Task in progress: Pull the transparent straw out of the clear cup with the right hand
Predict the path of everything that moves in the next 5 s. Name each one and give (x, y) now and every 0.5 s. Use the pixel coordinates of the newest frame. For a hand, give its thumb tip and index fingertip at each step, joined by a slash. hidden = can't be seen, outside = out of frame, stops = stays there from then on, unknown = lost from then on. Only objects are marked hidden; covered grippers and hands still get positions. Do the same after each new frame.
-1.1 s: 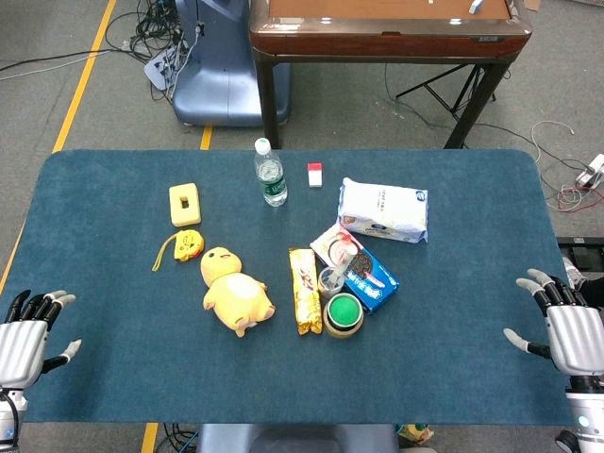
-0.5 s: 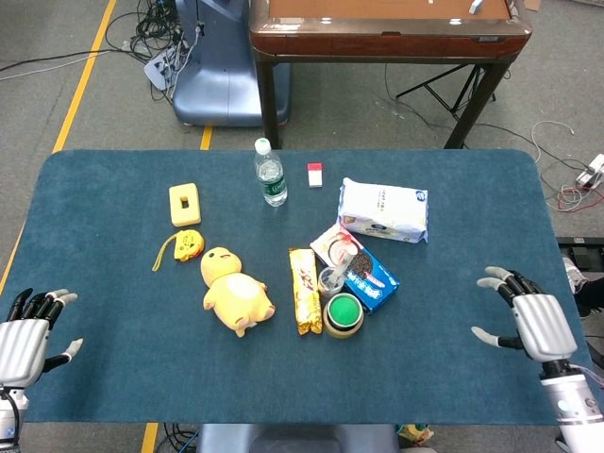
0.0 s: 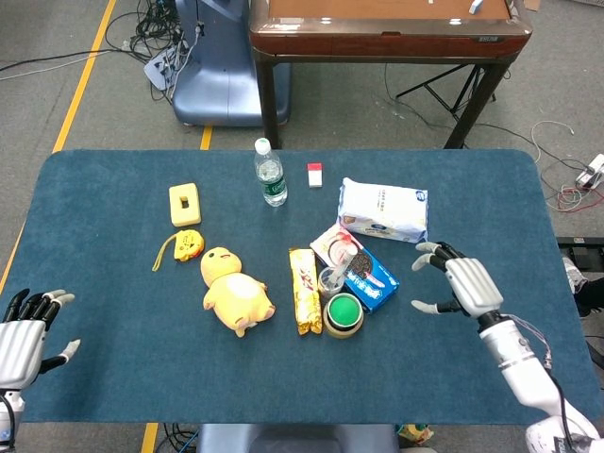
transparent straw with white cap: (341, 267) (341, 267) (341, 267) (341, 267) (341, 267) (337, 268) (336, 261) (368, 240) (391, 242) (397, 237) (397, 240)
right robot hand: (412, 302)/(413, 269) (365, 280)/(367, 260) (341, 272)/(340, 244) (336, 271)/(338, 254) (336, 271)/(339, 255) (334, 270)/(335, 252) (336, 265)/(337, 242) (368, 243)/(372, 224) (389, 244)/(393, 226) (395, 239)/(401, 223) (397, 241)/(402, 226)

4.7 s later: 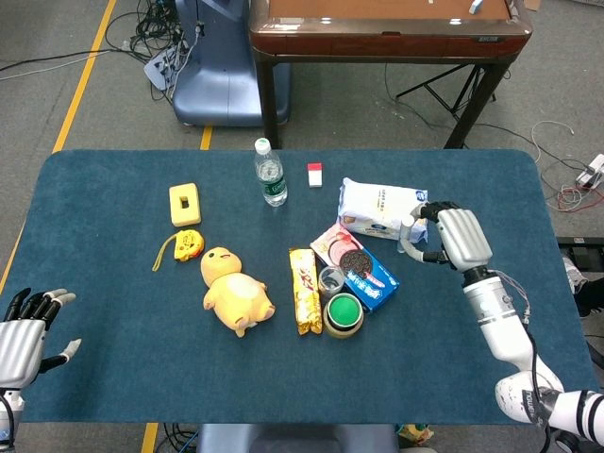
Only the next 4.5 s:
transparent straw with white cap: (404, 235) (393, 243) (405, 243) (394, 246) (388, 248) (377, 250) (351, 251) (339, 257) (336, 264) (341, 269)
right robot hand: (402, 238)/(408, 221) (394, 243)/(398, 229) (402, 244)/(407, 227) (396, 246)/(402, 230) (391, 249)/(395, 233) (378, 250)/(382, 234) (348, 252)/(353, 234) (338, 257)/(341, 239) (335, 265)/(337, 247) (333, 281)/(333, 250)

